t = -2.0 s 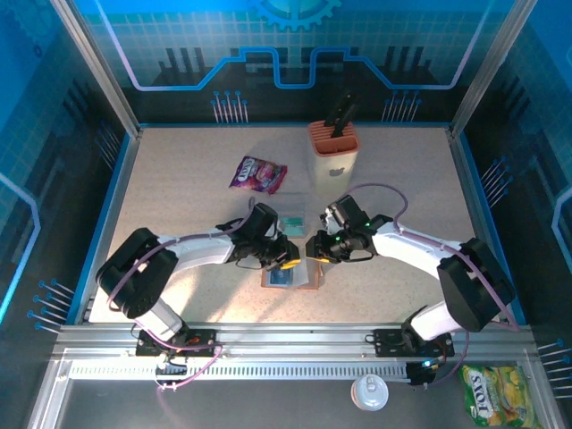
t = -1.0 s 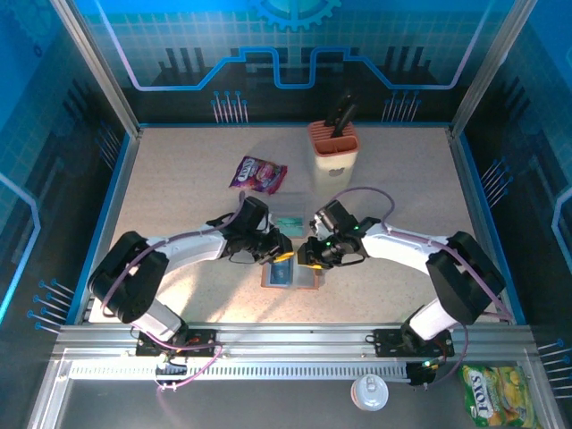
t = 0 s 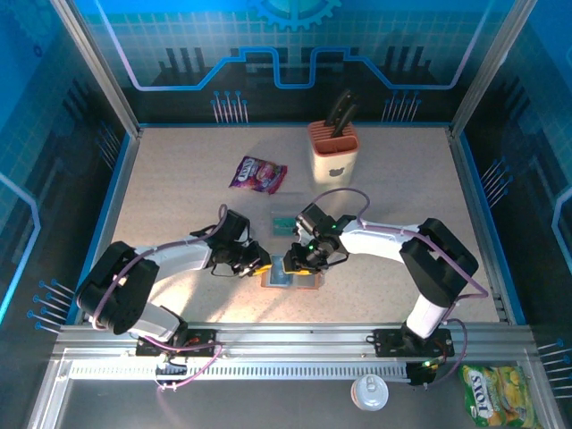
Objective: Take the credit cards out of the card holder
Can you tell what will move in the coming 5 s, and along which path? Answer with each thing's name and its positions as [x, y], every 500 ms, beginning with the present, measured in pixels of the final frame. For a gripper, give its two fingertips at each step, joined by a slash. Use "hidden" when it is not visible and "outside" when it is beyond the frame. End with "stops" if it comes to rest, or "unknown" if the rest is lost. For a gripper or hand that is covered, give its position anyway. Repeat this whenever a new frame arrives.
robot's right gripper: [287, 271]/[297, 272] [290, 271]/[300, 272] [290, 269]/[299, 270] [283, 261]/[291, 262] [281, 260]/[289, 261] [283, 262]/[291, 264] [283, 260]/[290, 262] [283, 261]/[291, 263] [284, 264]/[292, 266] stops

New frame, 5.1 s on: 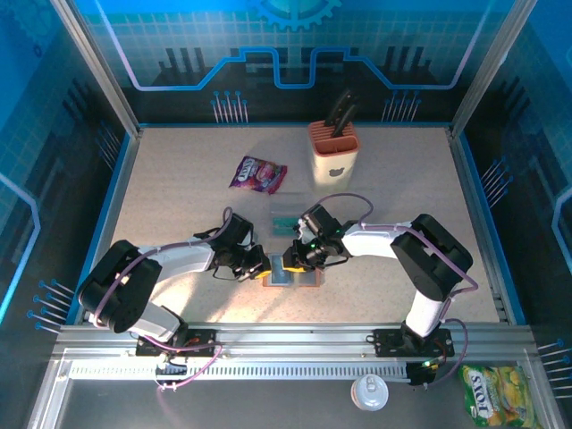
robot's left gripper: [269, 272]/[270, 271] [269, 272]/[270, 271] [268, 270]/[270, 269] [272, 271]/[273, 270] [272, 271]/[272, 271] [272, 271]/[272, 271] [272, 272]/[272, 271] [271, 272]/[272, 271] [270, 272]/[271, 271] [277, 263]/[278, 263] [277, 269]/[278, 268]
robot's right gripper: [284, 267]/[290, 269] [285, 267]/[293, 269] [286, 266]/[294, 268] [286, 266]/[294, 268] [285, 267]/[292, 269] [284, 269]/[288, 270] [284, 268]/[292, 269] [285, 267]/[293, 269] [288, 271]/[296, 273] [293, 267]/[301, 269] [295, 268]/[302, 270]

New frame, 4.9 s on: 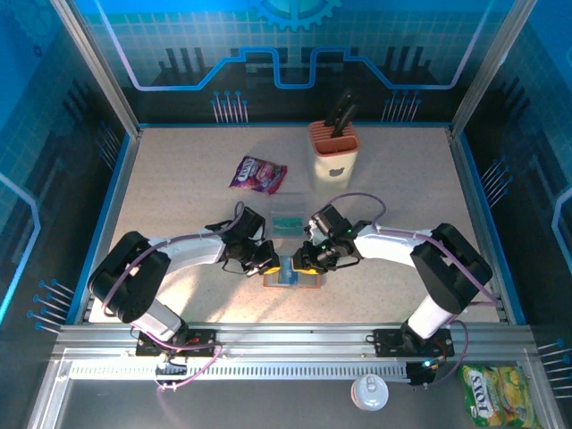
blue credit card: [288, 270] [288, 270] [290, 269] [292, 268] [300, 266] [301, 234] [291, 212] [288, 202] [290, 214] stops
robot's left gripper: [278, 269]/[279, 268] [277, 270]/[278, 270] [277, 270]/[278, 270] [277, 270]/[278, 270] [276, 270]/[278, 269] [275, 271]/[277, 270] [272, 268]/[276, 266] [257, 263]/[261, 260] [249, 269]/[253, 266] stops
robot's right gripper: [295, 268]/[302, 270] [293, 270]/[300, 272] [291, 269]/[296, 270] [296, 269]/[296, 269] [305, 265]/[305, 265] [306, 235]/[306, 234] [298, 211]/[298, 210] [293, 200]/[293, 200] [294, 212]/[294, 212] [292, 215]/[292, 214] [289, 211]/[289, 206]

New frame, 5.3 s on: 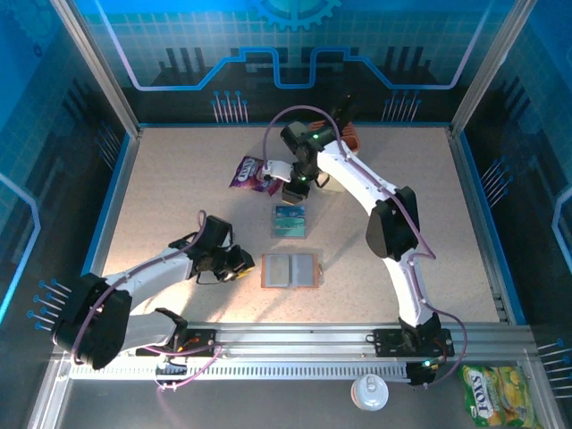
robot's left gripper: [248, 270]/[252, 267] [253, 268]/[257, 265] [254, 268]/[257, 265] [254, 268]/[258, 265] [254, 269]/[258, 266] [257, 269]/[260, 266] [261, 274]/[264, 272] stops
robot's right gripper: [287, 201]/[288, 196] [291, 203]/[291, 202] [290, 204]/[290, 203] [290, 205]/[290, 205] [288, 206]/[289, 205] [288, 202]/[288, 201] [288, 237]/[289, 237] [282, 268]/[286, 268] [277, 274]/[285, 275] [274, 272]/[282, 272] [279, 271]/[288, 271]

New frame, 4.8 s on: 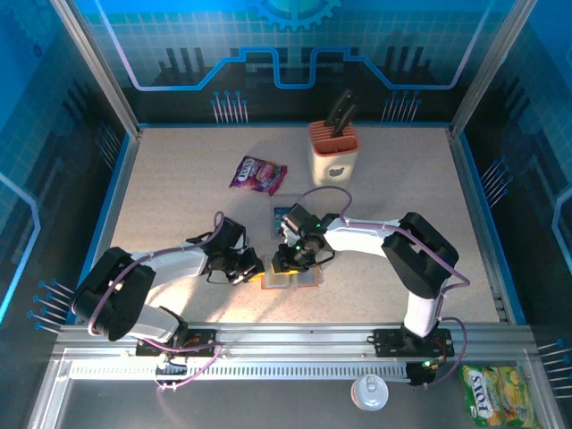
robot's left gripper: [262, 275]/[264, 273] [261, 274]/[263, 273] [260, 273]/[262, 272] [267, 268]/[272, 266] [272, 270]/[278, 266] [273, 270]/[278, 267] [275, 270]/[280, 267] [279, 269]/[283, 266] [292, 267]/[296, 265] [300, 265]/[307, 262] [297, 261]/[304, 257]
robot's right gripper: [277, 272]/[286, 272] [282, 272]/[290, 272] [283, 273]/[290, 274] [284, 274]/[290, 275] [284, 274]/[289, 275] [285, 274]/[289, 275] [286, 274]/[290, 275] [288, 262]/[293, 263] [301, 250]/[307, 251] [308, 253]/[314, 254] [307, 254]/[314, 255]

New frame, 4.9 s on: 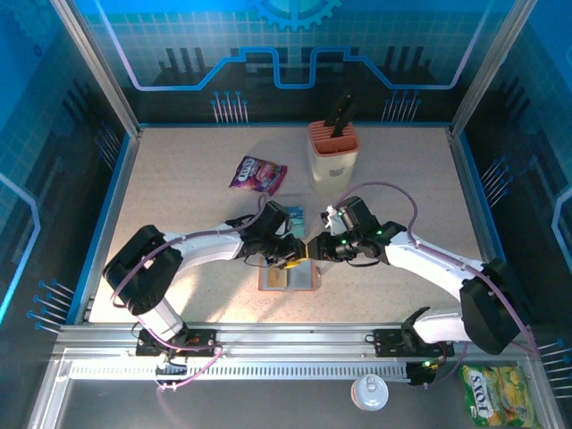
robot's left gripper: [299, 262]/[306, 258] [273, 263]/[280, 259] [267, 268]/[270, 267] [266, 271]/[267, 271] stops
robot's right gripper: [308, 254]/[314, 255] [294, 263]/[301, 264] [284, 269]/[291, 270] [280, 270]/[288, 271] [279, 272]/[286, 273] [278, 272]/[286, 273] stops

